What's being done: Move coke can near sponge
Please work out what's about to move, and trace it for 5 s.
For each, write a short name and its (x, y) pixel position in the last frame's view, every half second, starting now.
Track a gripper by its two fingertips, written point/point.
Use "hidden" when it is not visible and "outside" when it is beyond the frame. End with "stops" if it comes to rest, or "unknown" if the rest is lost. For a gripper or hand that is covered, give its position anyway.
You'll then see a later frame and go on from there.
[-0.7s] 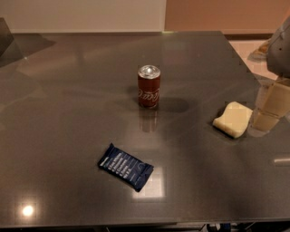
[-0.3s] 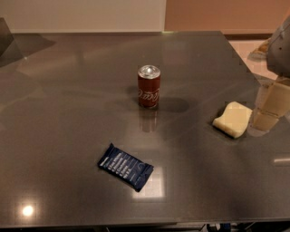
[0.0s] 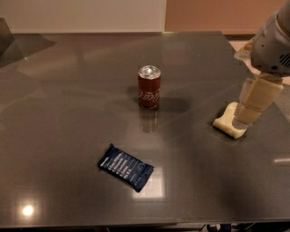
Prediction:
red coke can: (149, 87) (149, 87) (149, 87) (149, 87) (149, 87) (149, 87) (155, 85) (168, 82) (189, 80) (204, 86) (213, 93)
robot gripper: (238, 126)/(236, 56) (206, 114)/(211, 55) (183, 106)/(192, 55) (163, 100)/(176, 55) (144, 94)/(160, 56) (141, 89)/(150, 65) (146, 85)/(152, 65) (158, 81)/(164, 62) (179, 79)/(186, 60) (195, 84)/(202, 66) (204, 91)/(213, 72)

